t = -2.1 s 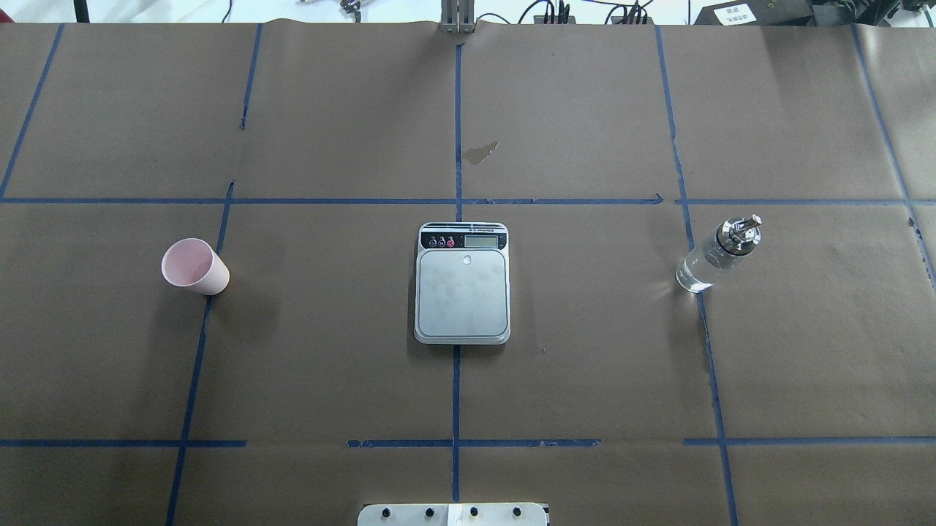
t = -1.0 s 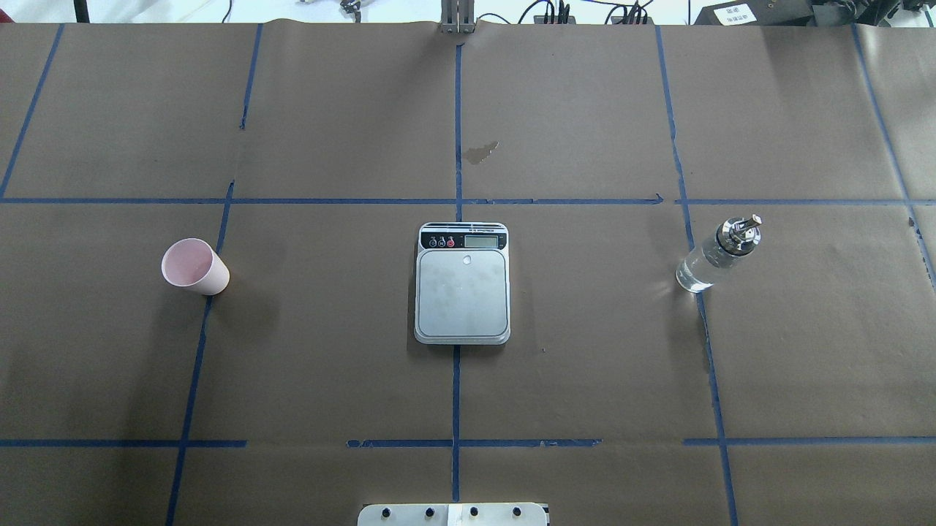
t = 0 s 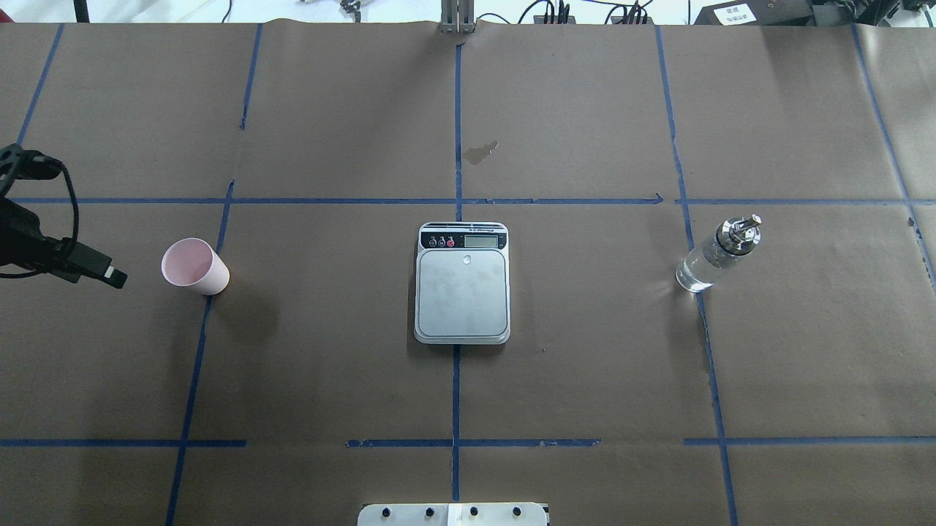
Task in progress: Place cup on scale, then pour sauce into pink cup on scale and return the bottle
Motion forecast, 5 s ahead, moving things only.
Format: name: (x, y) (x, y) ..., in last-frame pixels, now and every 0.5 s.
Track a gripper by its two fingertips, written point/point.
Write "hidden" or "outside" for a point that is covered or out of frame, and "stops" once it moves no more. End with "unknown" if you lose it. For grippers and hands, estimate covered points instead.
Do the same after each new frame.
pink cup: (195, 267) (195, 267) (195, 267) (195, 267) (194, 267) (195, 266) (255, 243) (399, 244) (457, 264) (467, 276) (467, 275)
robot's left gripper: (80, 277)/(123, 283) (109, 277)/(155, 277) (133, 270)/(180, 267) (144, 271)/(191, 269) (151, 274)/(195, 273) (174, 274)/(182, 274) (228, 236)/(231, 236) (384, 251)/(386, 251) (433, 276)/(436, 276) (442, 283)/(445, 282) (428, 282)/(465, 277)

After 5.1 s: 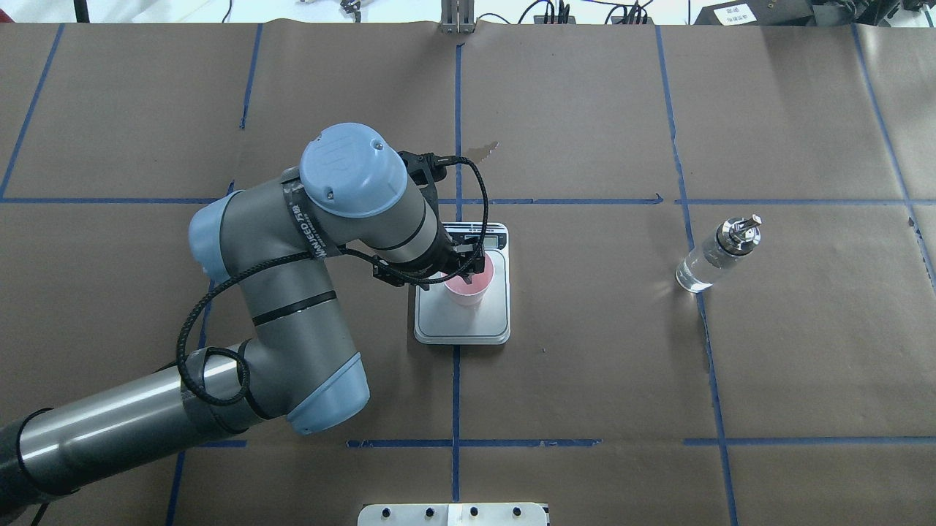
robot's left gripper: (426, 280)/(465, 274) (403, 250)/(443, 243) (353, 201)/(392, 196) (288, 155)/(329, 155) (250, 137)/(292, 140) (211, 135)/(253, 144) (200, 130)/(242, 140) (193, 122)/(236, 131) (186, 114)/(230, 123) (181, 109)/(226, 118) (180, 108)/(225, 117)
robot's right gripper: outside (924, 240)/outside (817, 276)/(868, 264) (721, 321)/(773, 315) (696, 301)/(750, 296) (692, 273)/(747, 269) (696, 261)/(752, 258) (688, 253)/(744, 250) (684, 249)/(740, 246) (683, 254)/(739, 250) (682, 257)/(737, 253)

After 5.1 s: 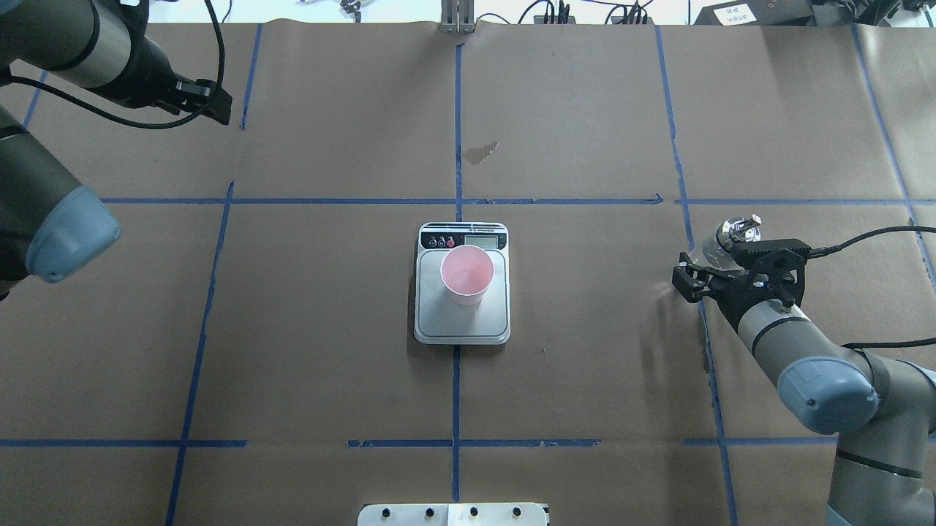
clear glass bottle with metal spout: (717, 256) (709, 251) (695, 244) (647, 234) (608, 242) (588, 256) (586, 258) (586, 257) (590, 255) stops
robot's left gripper: (180, 108)/(225, 117) (178, 107)/(224, 116) (177, 106)/(223, 116) (176, 107)/(222, 116) (159, 116)/(204, 129) (143, 123)/(186, 141) stops
robot's right gripper: (682, 256)/(736, 252) (687, 247)/(726, 245) (668, 240)/(708, 235) (622, 228)/(663, 221) (589, 240)/(630, 227) (574, 261)/(608, 241) (574, 262)/(602, 237) (571, 261)/(595, 235) (582, 261)/(600, 233) (591, 259)/(605, 229) (589, 256)/(600, 225)

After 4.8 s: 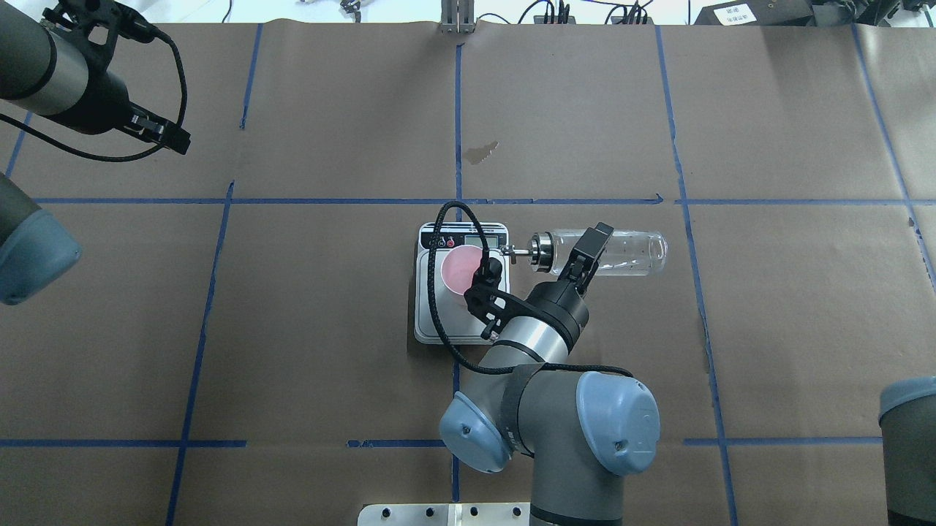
clear glass bottle with metal spout: (595, 253) (594, 249) (593, 245) (593, 241) (593, 237) (589, 232) (591, 235) (613, 239) (649, 241) (666, 240) (683, 238)
robot's right gripper: (591, 258)/(604, 228) (588, 255)/(597, 223) (594, 252)/(597, 219) (596, 252)/(599, 218) (596, 247)/(600, 212) (583, 237)/(595, 205) (587, 242)/(607, 211) (600, 248)/(632, 220) (627, 251)/(666, 227) (650, 247)/(693, 232) (654, 234)/(695, 230)

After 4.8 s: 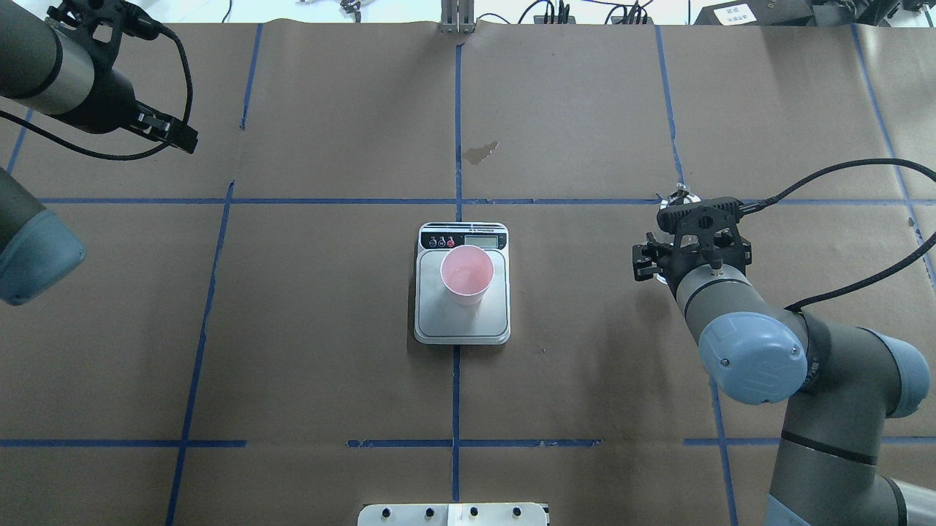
clear glass bottle with metal spout: (676, 238) (694, 237) (698, 239) (700, 241) (698, 246) (702, 252) stops
robot's right gripper: (651, 238)/(694, 230) (668, 236)/(708, 233) (675, 237)/(715, 235) (674, 239)/(713, 237) (672, 245)/(711, 242) (670, 248)/(714, 245) (670, 255)/(727, 251) (678, 275)/(736, 269) (683, 298)/(741, 290) (685, 314)/(743, 304) (703, 340)/(761, 330)

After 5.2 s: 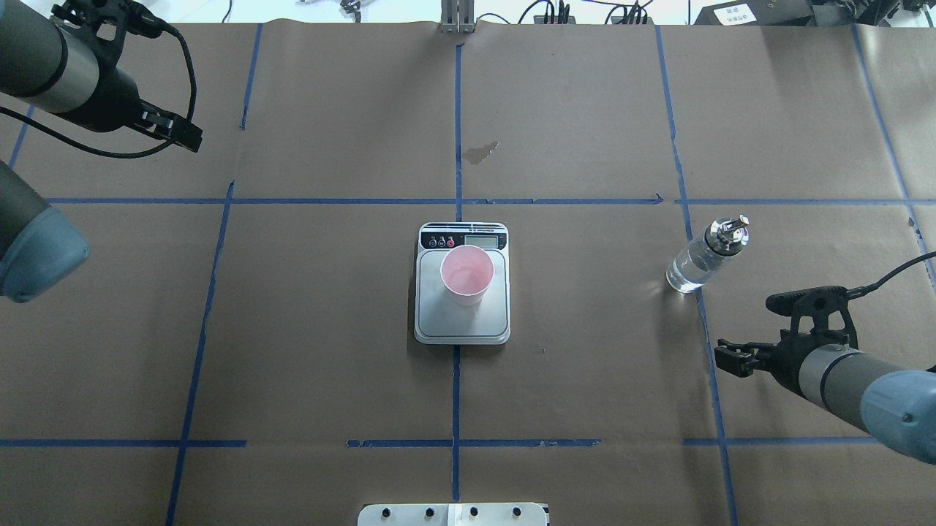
robot's left gripper: (144, 125)/(195, 144) (141, 140)/(191, 158) (57, 153)/(107, 175) outside outside outside outside outside outside outside outside
robot's right gripper: (721, 344)/(778, 335) (791, 320)/(849, 312) (898, 244)/outside outside outside outside outside outside outside outside outside

